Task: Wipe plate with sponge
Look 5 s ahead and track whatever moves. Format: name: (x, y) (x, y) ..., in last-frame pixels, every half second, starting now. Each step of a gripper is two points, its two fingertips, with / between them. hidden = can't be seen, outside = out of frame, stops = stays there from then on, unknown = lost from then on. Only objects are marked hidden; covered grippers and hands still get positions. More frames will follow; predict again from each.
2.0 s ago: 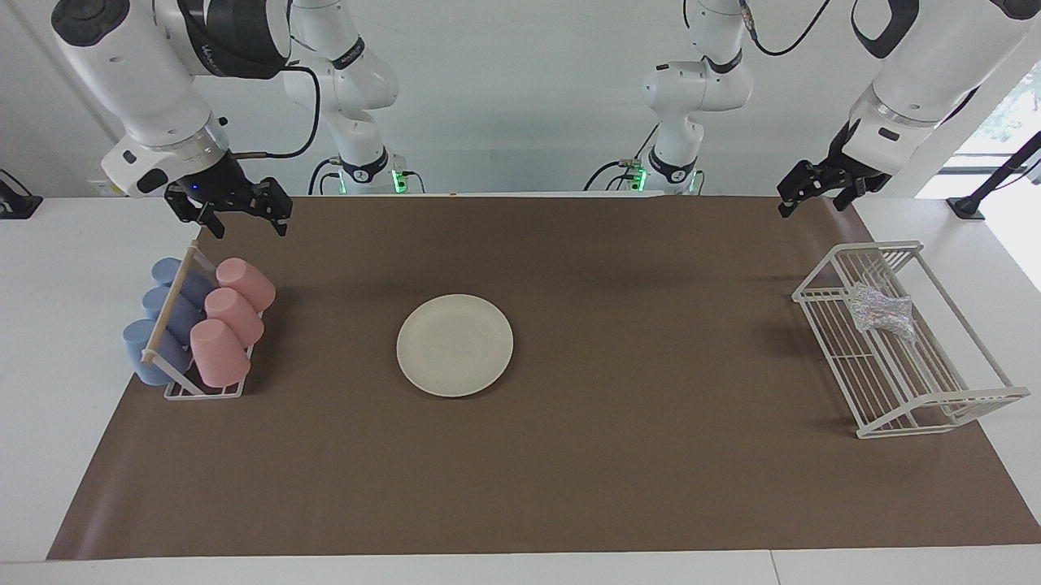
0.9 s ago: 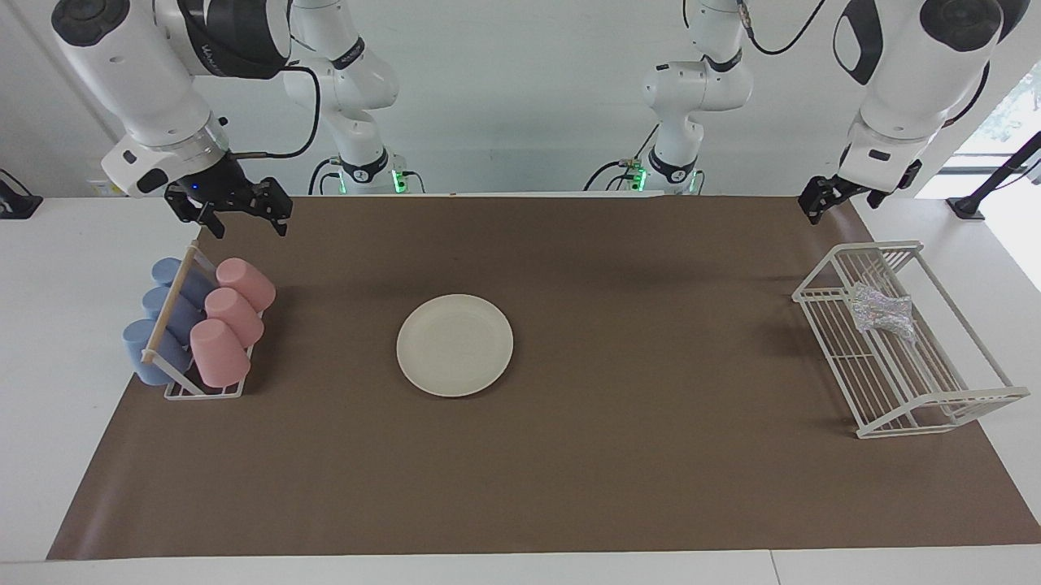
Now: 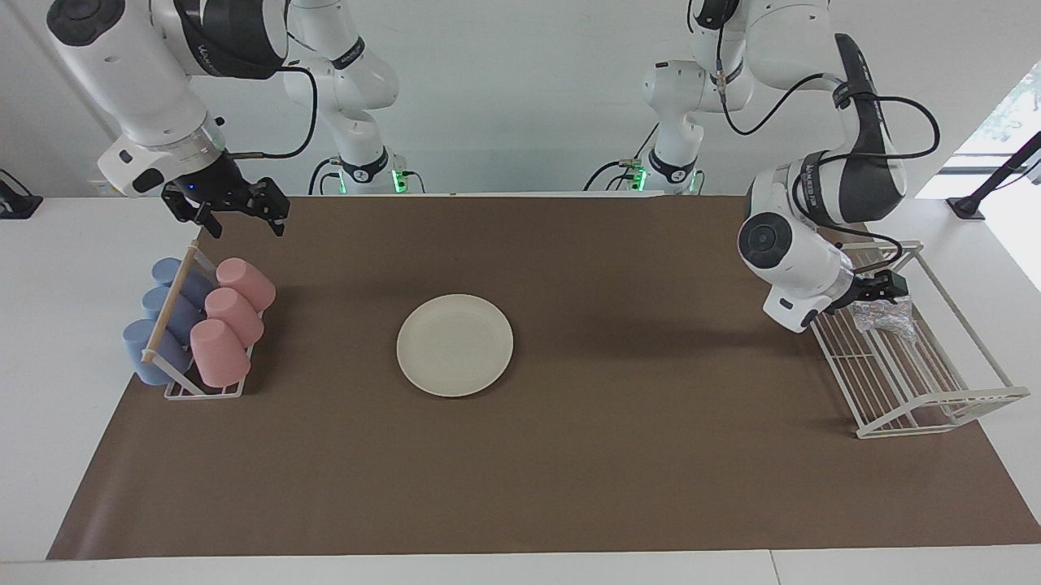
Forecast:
silver mesh sponge: (882, 312) (882, 314) (887, 314) (892, 312) (877, 290) (799, 253) (733, 226) (664, 214) (603, 198) (576, 196) (574, 198)
robot's left gripper: (836, 308)/(894, 296) (840, 314)/(896, 304) (853, 313)/(892, 302) (873, 308)/(875, 307) (868, 277)/(870, 276) (797, 229)/(799, 228) (750, 202)/(751, 202) (682, 195)/(682, 196) (622, 180)/(622, 181) (597, 186)/(597, 187) (597, 187)/(597, 188)
robot's right gripper: (221, 234)/(279, 232) (222, 227)/(273, 241) (239, 220)/(279, 245) (293, 197)/(315, 235) (322, 195)/(341, 235) (378, 189)/(387, 230) (396, 182)/(408, 222) (422, 176)/(430, 216) (468, 178)/(467, 215) (539, 169)/(539, 204) (555, 171)/(558, 204)

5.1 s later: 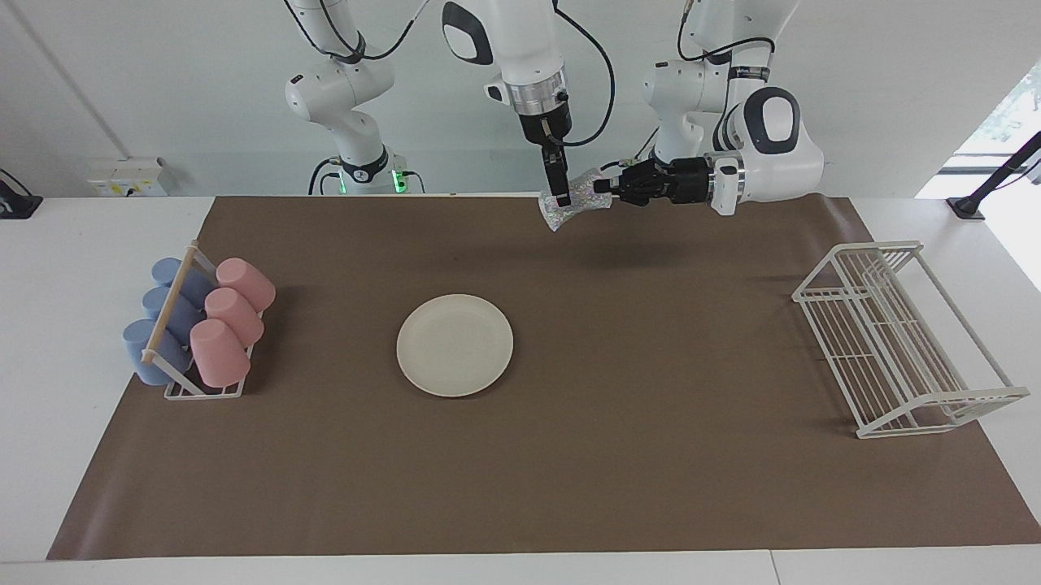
silver mesh sponge: (574, 198) (574, 198) (574, 198) (573, 199) (540, 228) (465, 320) (468, 320) (449, 328) (429, 336) (467, 336) (460, 349)
robot's left gripper: (597, 187)/(596, 188) (596, 187)/(596, 188) (595, 186)/(595, 187) (595, 183)/(594, 189) (606, 178)/(610, 198) (642, 196)/(656, 211) (666, 205)/(689, 217) (675, 213)/(703, 219) (672, 214)/(702, 217) (678, 217)/(711, 221) (677, 219)/(711, 222)
robot's right gripper: (560, 173)/(564, 205) (561, 180)/(565, 210) (564, 198)/(565, 204) (564, 200)/(565, 203) (526, 231)/(527, 234) (453, 325)/(454, 328) (457, 327)/(458, 329) (431, 341)/(432, 343) (417, 343)/(419, 346) (454, 343)/(455, 346) (457, 356)/(458, 359)

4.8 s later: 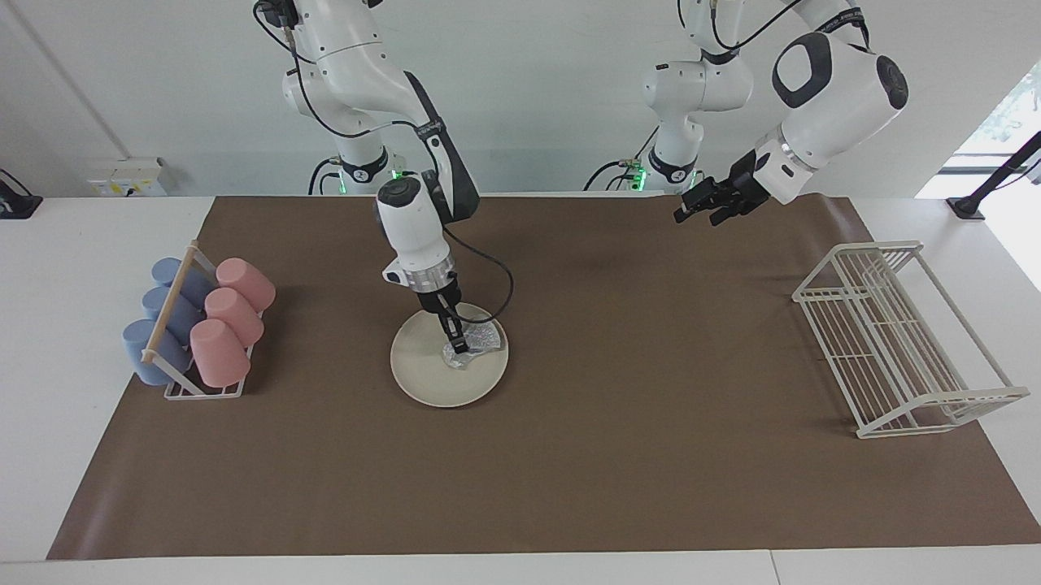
silver mesh sponge: (472, 343) (439, 359) (465, 337) (458, 280) (471, 228) (500, 218) (529, 209) (527, 215) stops
robot's left gripper: (678, 218)/(711, 221) (691, 227)/(725, 228) (711, 236)/(744, 235) (707, 237)/(741, 237) (667, 229)/(701, 232) (613, 202)/(634, 213) (572, 190)/(585, 201) (547, 205)/(558, 212) (546, 211)/(552, 216) stops
robot's right gripper: (461, 350)/(462, 353) (427, 369)/(428, 371) (454, 346)/(455, 348) (444, 286)/(446, 289) (465, 229)/(467, 232) (514, 200)/(515, 203) (517, 211)/(518, 214) (514, 220)/(515, 223) (512, 221)/(514, 224) (509, 224)/(510, 227) (484, 215)/(496, 242)

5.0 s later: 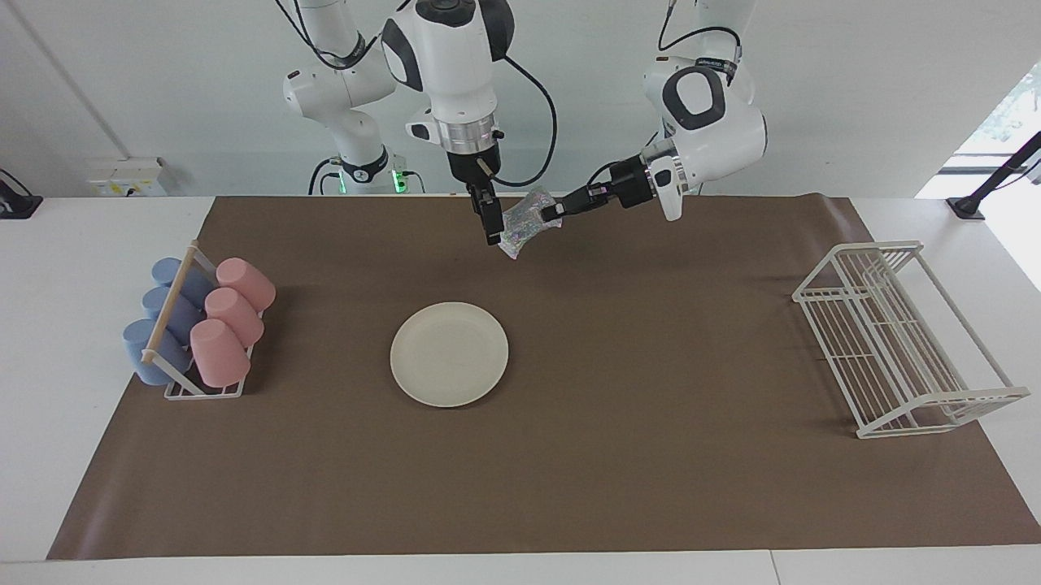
silver mesh sponge: (527, 223) (574, 248) (635, 237) (662, 210) (691, 208) (738, 218) (829, 231) (898, 252) (901, 293) (895, 312) (885, 312)
robot's left gripper: (545, 215)/(546, 216) (596, 243)/(597, 243) (658, 233)/(658, 233) (684, 204)/(684, 204) (705, 195)/(706, 195) (753, 212)/(755, 212) (829, 209)/(831, 208) (920, 228)/(923, 227) (914, 282)/(917, 280) (878, 306)/(880, 305) (868, 308)/(873, 304)
robot's right gripper: (480, 214)/(493, 243) (386, 218)/(416, 246) (296, 221)/(342, 236) (244, 231)/(300, 233) (210, 241)/(271, 240) (216, 231)/(275, 232) (207, 230)/(265, 230) (213, 229)/(272, 229) stops

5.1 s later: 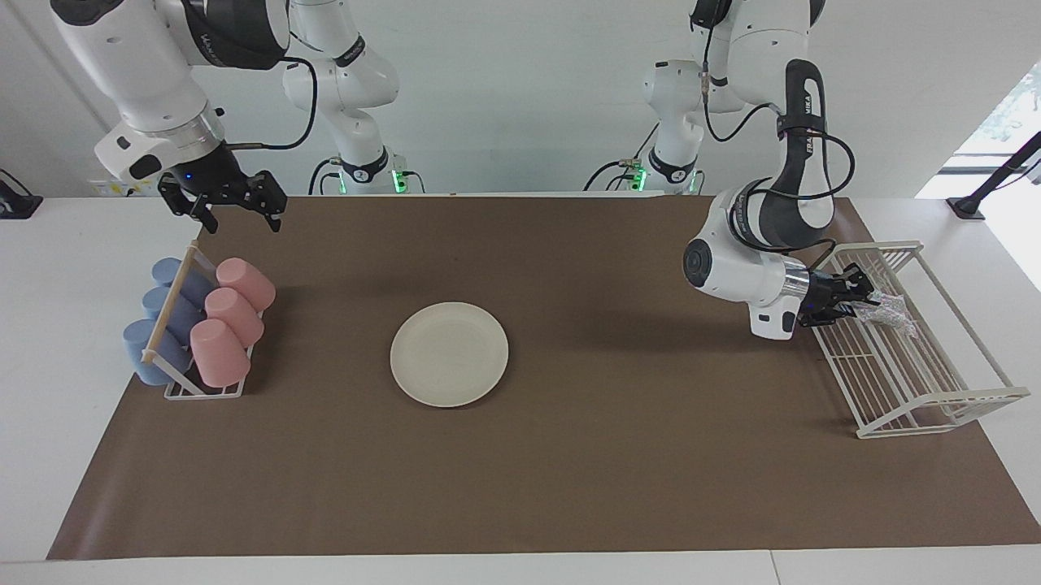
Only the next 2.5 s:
robot's left gripper: (864, 311)/(876, 301) (845, 321)/(885, 287) (827, 303)/(876, 269) (793, 244)/(838, 220) (757, 220)/(803, 208) (741, 229)/(787, 219)
robot's right gripper: (215, 229)/(274, 228) (215, 229)/(274, 228) (215, 229)/(274, 228) (220, 224)/(278, 223) (240, 225)/(299, 221) (236, 225)/(295, 222)

